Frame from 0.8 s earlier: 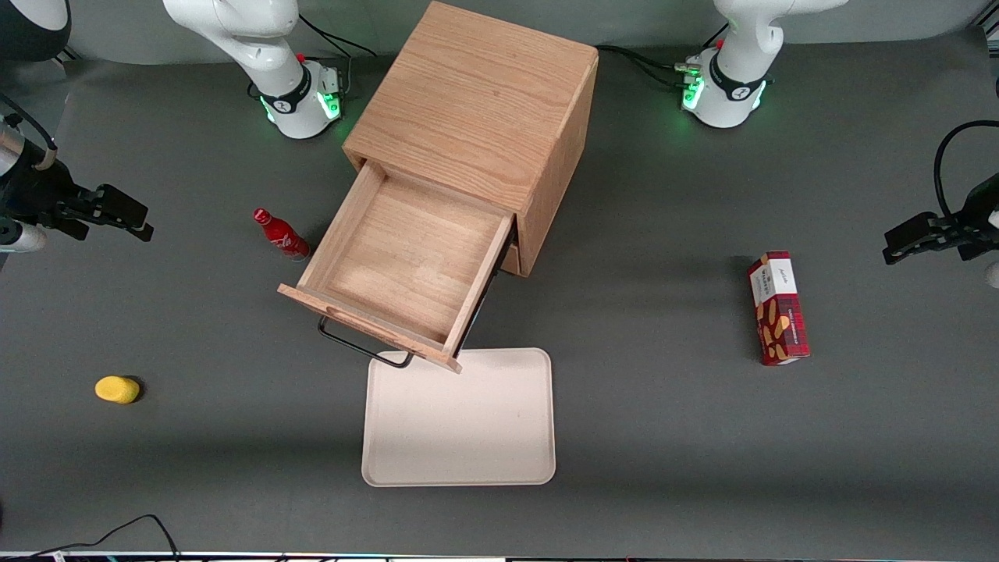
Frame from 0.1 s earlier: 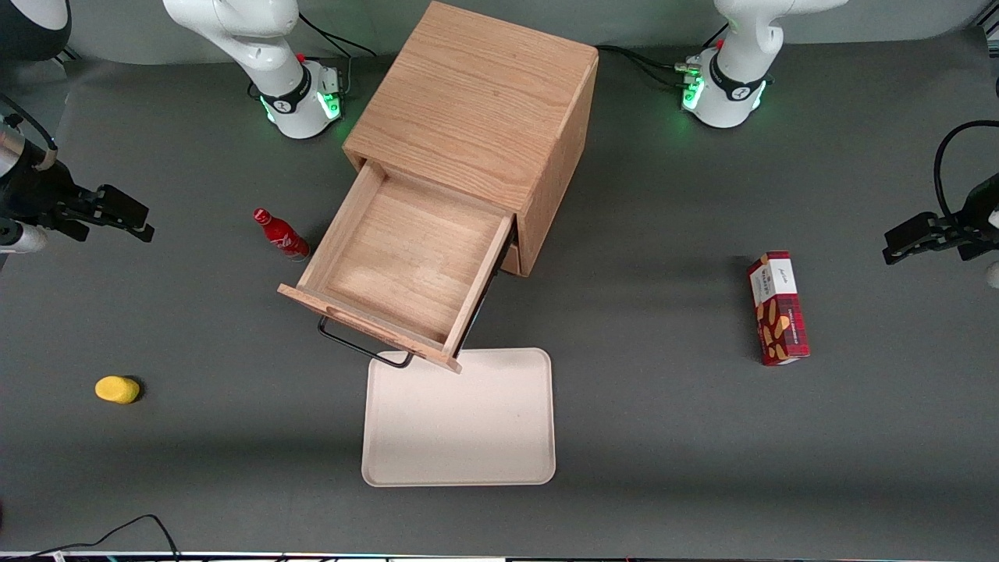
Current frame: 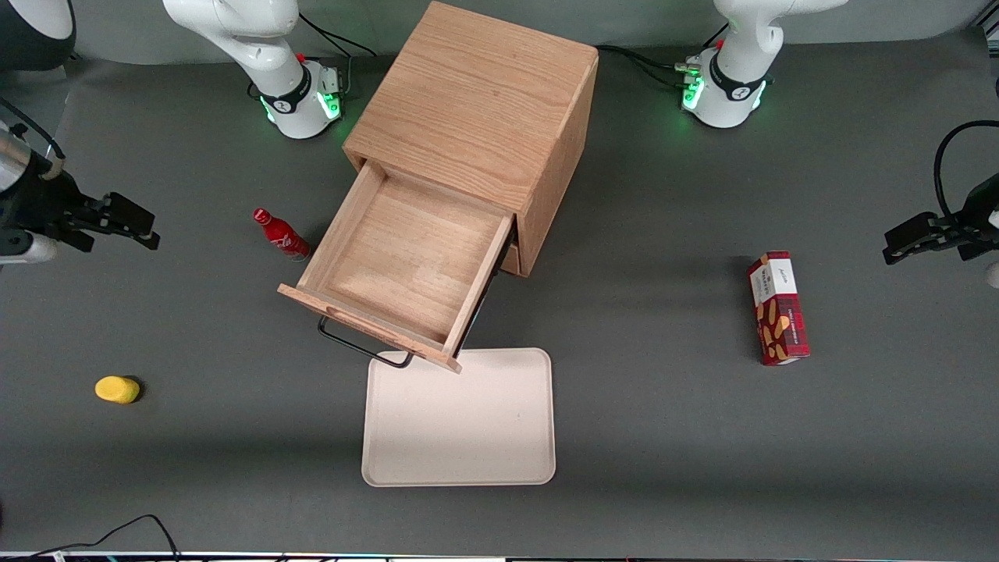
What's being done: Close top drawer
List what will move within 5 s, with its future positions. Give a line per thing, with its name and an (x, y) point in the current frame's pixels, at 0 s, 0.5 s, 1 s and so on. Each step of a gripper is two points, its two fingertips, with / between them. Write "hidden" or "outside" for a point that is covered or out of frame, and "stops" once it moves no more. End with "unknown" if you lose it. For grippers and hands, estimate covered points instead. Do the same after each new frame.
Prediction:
gripper: (95, 246)/(155, 244) (160, 314)/(216, 302) (216, 369)/(268, 341) (276, 382)/(314, 341) (298, 382)/(330, 339) (310, 380)/(339, 338) (326, 380)/(354, 337) (332, 382)/(360, 339) (337, 385)/(365, 343) (339, 384)/(367, 342) (346, 370)/(373, 328)

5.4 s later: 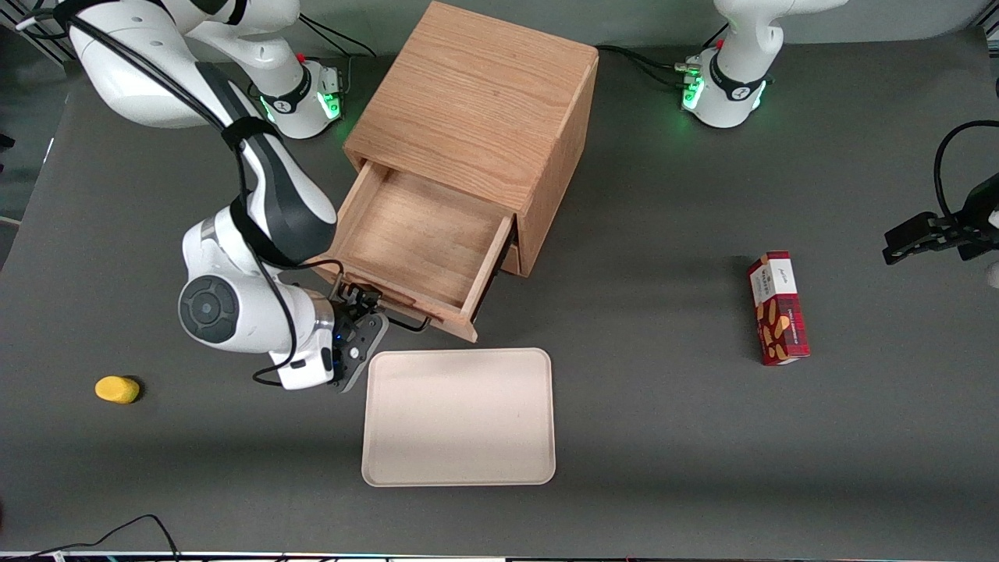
wooden top drawer: (421, 231) (434, 204) (444, 186) (450, 174) (456, 162) (462, 150) stops
gripper: (354, 352)/(380, 309) (375, 325)/(400, 281) (389, 308)/(413, 265) (395, 294)/(419, 252) (400, 282)/(423, 239) (408, 268)/(432, 226) (415, 260)/(438, 218) (415, 260)/(439, 218) (417, 256)/(442, 214) (405, 247)/(433, 203) (337, 231)/(381, 194)

